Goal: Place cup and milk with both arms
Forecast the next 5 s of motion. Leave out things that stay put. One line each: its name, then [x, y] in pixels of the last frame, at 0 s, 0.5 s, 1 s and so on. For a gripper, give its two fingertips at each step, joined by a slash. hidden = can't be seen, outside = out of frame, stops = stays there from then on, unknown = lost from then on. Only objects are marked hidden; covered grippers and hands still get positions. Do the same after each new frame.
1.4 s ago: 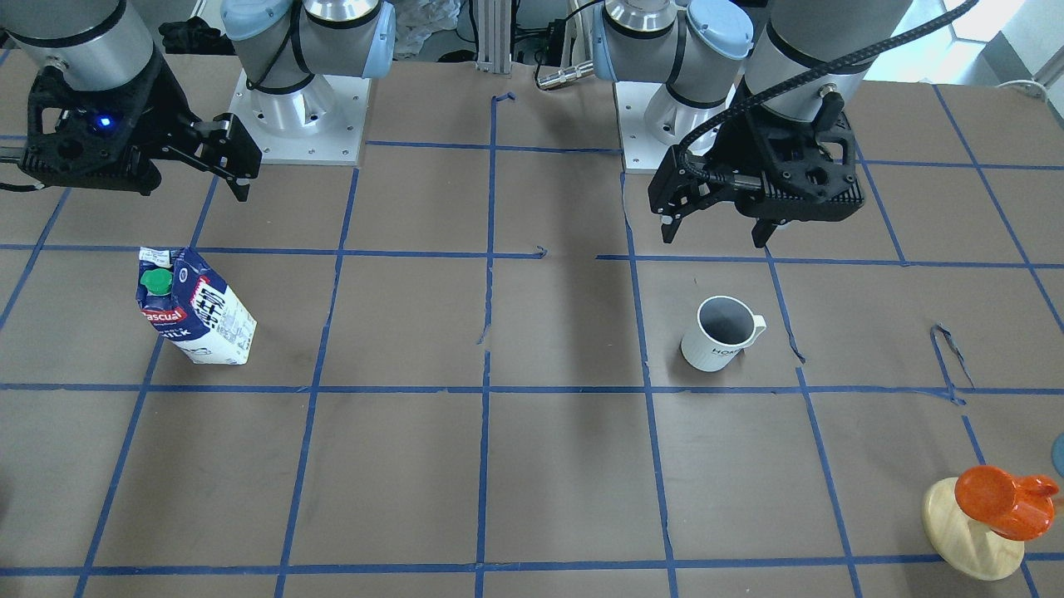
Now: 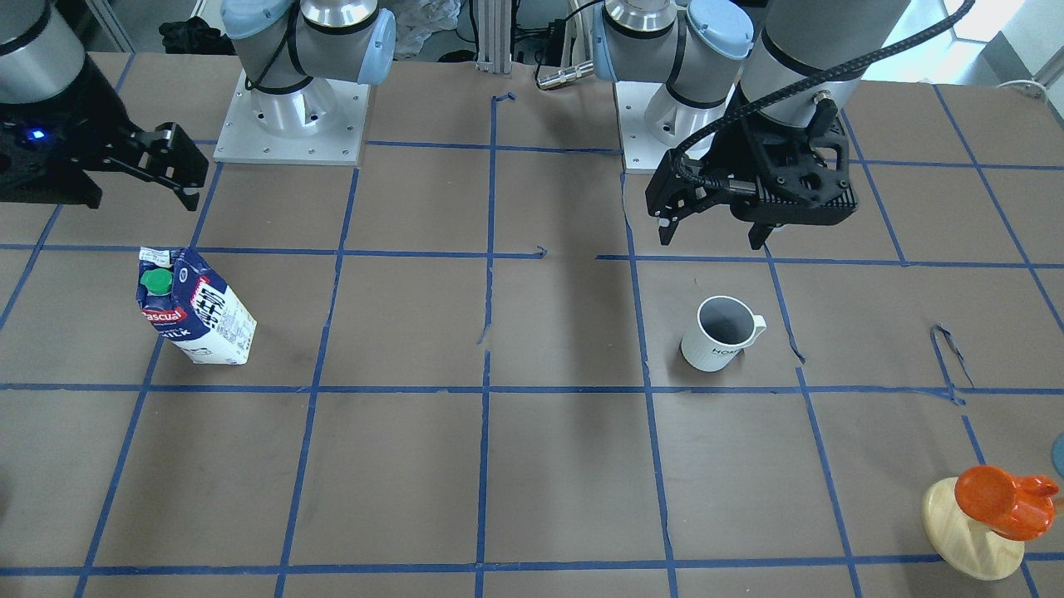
blue and white milk carton: [196, 307] [196, 307] [196, 307] [196, 307] [196, 307] [196, 307] [196, 307] [197, 310] [199, 313] [212, 317] [250, 322]
white mug: [720, 334] [720, 334] [720, 334] [720, 334] [716, 333] [704, 330] [634, 329] [574, 342] [519, 362] [481, 375] [479, 374]
robot's left gripper: [748, 243]/[667, 239] [754, 243]/[676, 242] [740, 273]/[674, 272] [716, 304]/[659, 301] [710, 317]/[670, 315] [688, 322]/[686, 322] [602, 318]/[600, 318] [506, 320]/[503, 321] [458, 352]/[455, 353] [476, 362]/[451, 364] [566, 349]/[497, 356]
robot's right gripper: [192, 204]/[102, 201] [116, 235]/[25, 233] [160, 272]/[81, 273] [199, 274]/[128, 275] [202, 278]/[132, 279] [206, 285]/[139, 285] [200, 288]/[148, 289] [188, 290]/[161, 290] [179, 291]/[152, 290] [201, 293]/[173, 292] [266, 296]/[238, 295]

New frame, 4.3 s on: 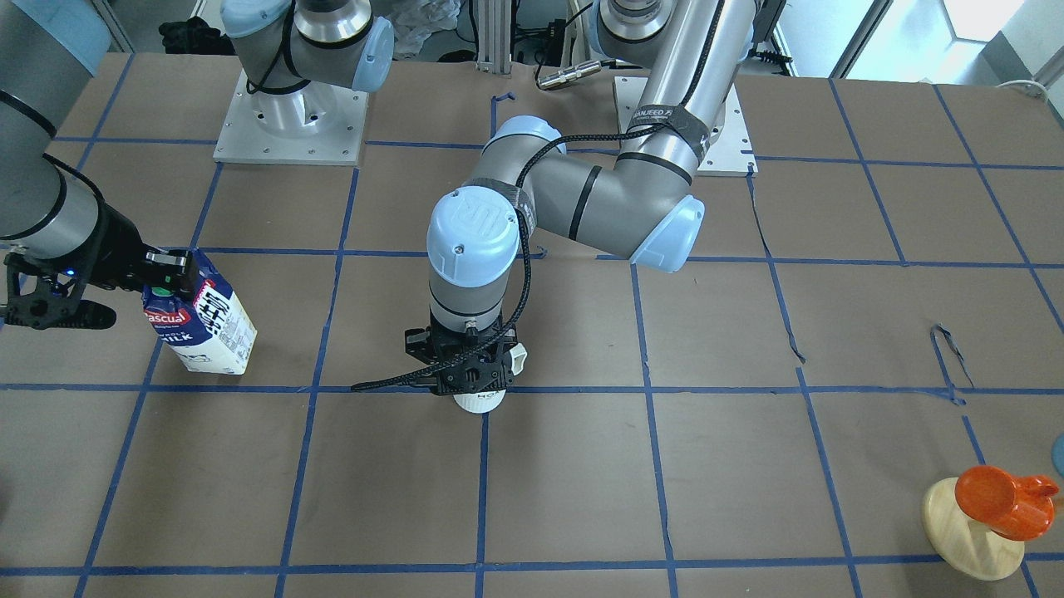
blue and white milk carton: [199, 316] [237, 320] [299, 341] [375, 372] [403, 383] [406, 379] [408, 376] [416, 367] stops
robot's left gripper: [466, 361]/[458, 361] [527, 359]/[468, 364] [651, 290]/[578, 298] [716, 214]/[642, 214] [751, 246]/[673, 239] [765, 237]/[686, 232] stops
robot's right gripper: [192, 293]/[164, 292] [240, 296]/[212, 295] [326, 308]/[299, 308] [383, 342]/[355, 344] [414, 349]/[387, 350] [416, 347]/[392, 348] [416, 345]/[392, 346] [427, 333]/[403, 333] [430, 335]/[402, 336] [420, 329]/[350, 329] [336, 265]/[256, 268]

